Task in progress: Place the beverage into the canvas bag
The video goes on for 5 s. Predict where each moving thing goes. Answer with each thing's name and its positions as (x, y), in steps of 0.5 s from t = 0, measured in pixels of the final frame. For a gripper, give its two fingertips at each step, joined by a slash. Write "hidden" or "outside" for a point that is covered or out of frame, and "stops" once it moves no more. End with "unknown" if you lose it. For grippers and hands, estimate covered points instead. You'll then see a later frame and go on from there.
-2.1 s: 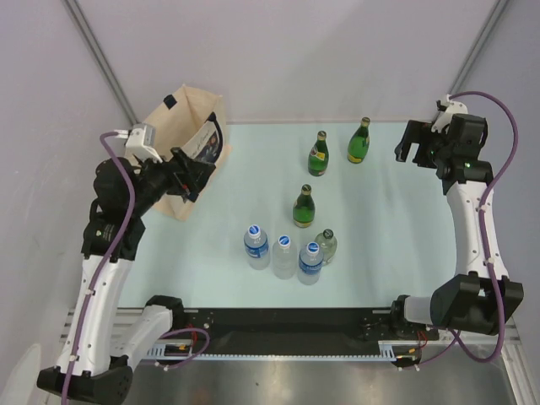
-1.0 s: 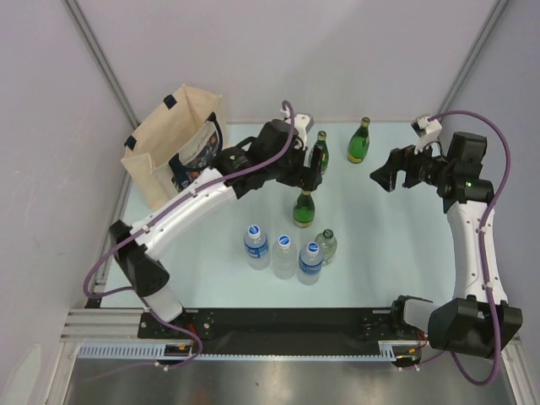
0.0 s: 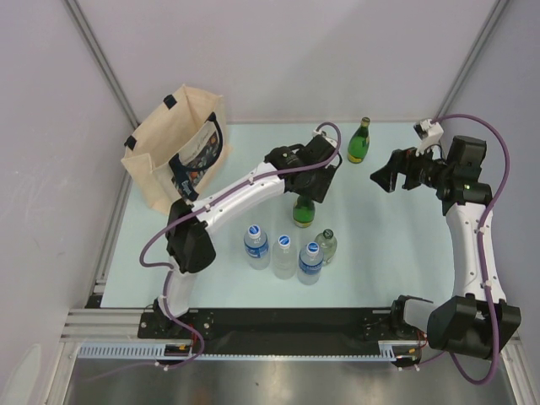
green glass bottle: (304, 208) (304, 208) (301, 206) (275, 185) (234, 152) (208, 123) (192, 100) (189, 98) (192, 105) (195, 113) hidden
robot's left gripper: (298, 188)/(318, 197) (299, 189)/(312, 194) (302, 191)/(311, 194) (276, 165)/(285, 168) (223, 121)/(234, 121) (194, 97)/(205, 95) (172, 64)/(183, 62) (167, 60)/(178, 58) (172, 69)/(181, 66) (179, 86)/(187, 83) (187, 111)/(195, 108)
robot's right gripper: (372, 175)/(395, 167) (372, 175)/(394, 168) (370, 175)/(392, 168) (362, 177)/(382, 170) (337, 189)/(353, 174) (331, 192)/(346, 176) (331, 193)/(346, 177) (331, 196)/(346, 181) (332, 195)/(348, 181) (336, 195)/(352, 181) (338, 195)/(354, 182)

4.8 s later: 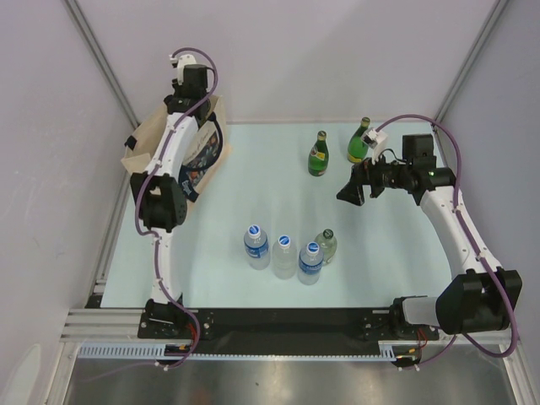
green glass bottle: hidden hidden (197, 138) hidden hidden hidden hidden hidden (207, 148) (218, 153) (220, 154)
beige canvas bag: (178, 153) (178, 153) (178, 153) (178, 153) (178, 153) (179, 153) (180, 154) (187, 157) (199, 162) (210, 167) (213, 168)
robot's left gripper: (184, 103)/(192, 101) (188, 120)/(200, 117) (180, 102)/(203, 94) (183, 117)/(210, 112) (185, 139)/(210, 142) (200, 142)/(204, 143) (205, 141)/(205, 141) (213, 141)/(213, 141) (227, 143)/(227, 143) (243, 148)/(243, 148) (218, 126)/(246, 132)
robot's right gripper: (337, 195)/(353, 181) (338, 195)/(354, 182) (338, 195)/(354, 182) (338, 198)/(353, 183) (337, 200)/(350, 185) (341, 198)/(355, 184) (341, 197)/(355, 184) (341, 197)/(355, 183) (341, 198)/(355, 184) (341, 199)/(355, 184) (329, 176)/(344, 160)

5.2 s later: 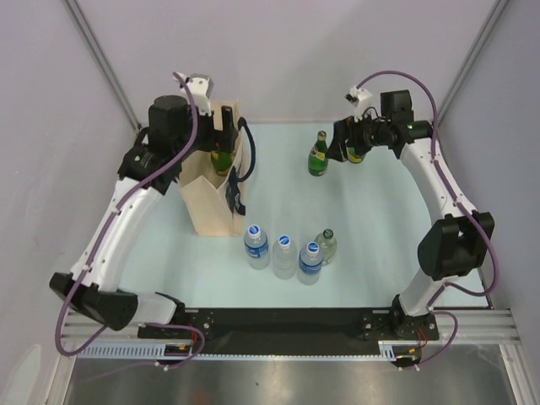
green glass bottle: (318, 155) (318, 155) (318, 155) (318, 155) (318, 155) (318, 155) (313, 149) (296, 130) (265, 111) (231, 101) (214, 125)
robot's left gripper: (205, 127)/(237, 133) (258, 122)/(285, 124) (304, 132)/(331, 132) (309, 142)/(334, 143) (314, 134)/(334, 136) (318, 135)/(329, 136) (318, 133)/(325, 136) (302, 105)/(310, 108) (267, 79)/(276, 81) (230, 59)/(240, 60) (203, 85)/(213, 85)
robot's right gripper: (326, 155)/(346, 145) (354, 137)/(377, 134) (376, 164)/(399, 160) (370, 175)/(390, 172) (370, 177)/(390, 174) (371, 176)/(392, 174) (373, 177)/(393, 176) (371, 177)/(390, 176) (365, 176)/(384, 174) (362, 177)/(382, 175) (361, 179)/(380, 177)

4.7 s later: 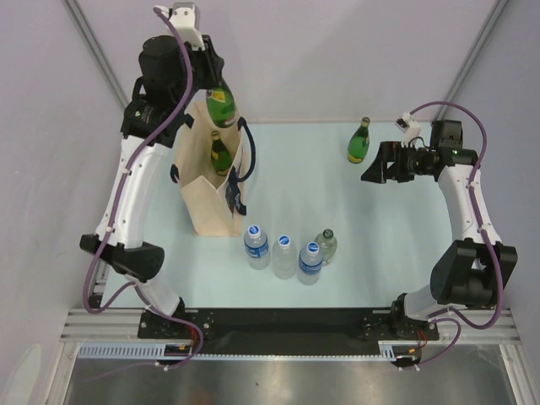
green glass bottle: (220, 154) (220, 154) (220, 154) (225, 154) (230, 155) (230, 155) (230, 155) (226, 158) (223, 164) stops
green glass bottle: (219, 99) (211, 140) (213, 149) (217, 155) (219, 157) (219, 157) (218, 157) (215, 159) (215, 166) (214, 169) (214, 165)
robot's left gripper: (211, 60)/(222, 60) (204, 106)/(214, 106) (207, 119)/(215, 119) (221, 131)/(229, 131) (229, 135)/(237, 135) (233, 127)/(240, 128) (229, 132)/(236, 133) (221, 133)/(229, 134) (217, 149)/(224, 150) (217, 154)/(224, 154) (214, 143)/(222, 144)

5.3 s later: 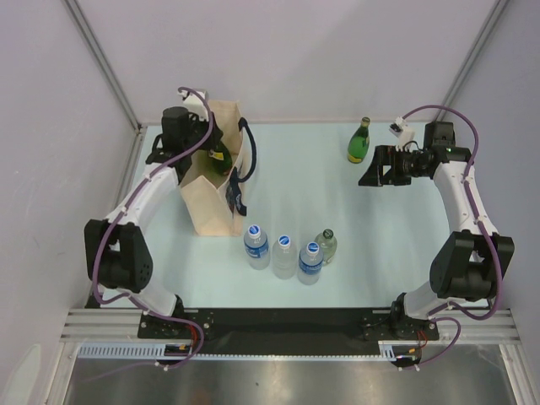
green glass bottle: (223, 165) (224, 161) (225, 161) (225, 161) (225, 161) (225, 161) (225, 161) (227, 158) stops
robot's left gripper: (213, 132)/(221, 132) (218, 132)/(225, 133) (224, 140)/(232, 141) (220, 141)/(234, 143) (211, 133)/(231, 135) (214, 148)/(234, 150) (221, 151)/(234, 153) (226, 147)/(233, 147) (229, 141)/(235, 142) (231, 136)/(237, 137) (225, 140)/(235, 141)

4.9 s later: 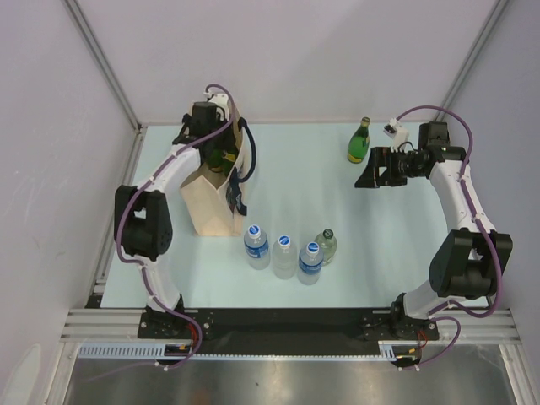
green glass bottle: (359, 143) (359, 143) (359, 143) (359, 143) (359, 143) (359, 143) (357, 141) (356, 142) (340, 156) (315, 170) (315, 170)
robot's left gripper: (227, 139)/(234, 140) (213, 128)/(234, 129) (186, 124)/(217, 123) (173, 157)/(202, 151) (190, 161)/(217, 160) (216, 152)/(243, 155) (228, 145)/(255, 147) (237, 143)/(265, 147) (254, 149)/(282, 156) (276, 161)/(303, 171) (292, 153)/(317, 163)
robot's right gripper: (356, 185)/(375, 183) (356, 188)/(375, 183) (362, 145)/(384, 139) (361, 120)/(384, 118) (358, 139)/(375, 133) (369, 149)/(379, 133) (358, 143)/(368, 127) (350, 145)/(356, 133) (330, 165)/(333, 151) (311, 183)/(312, 163) (334, 167)/(341, 149)

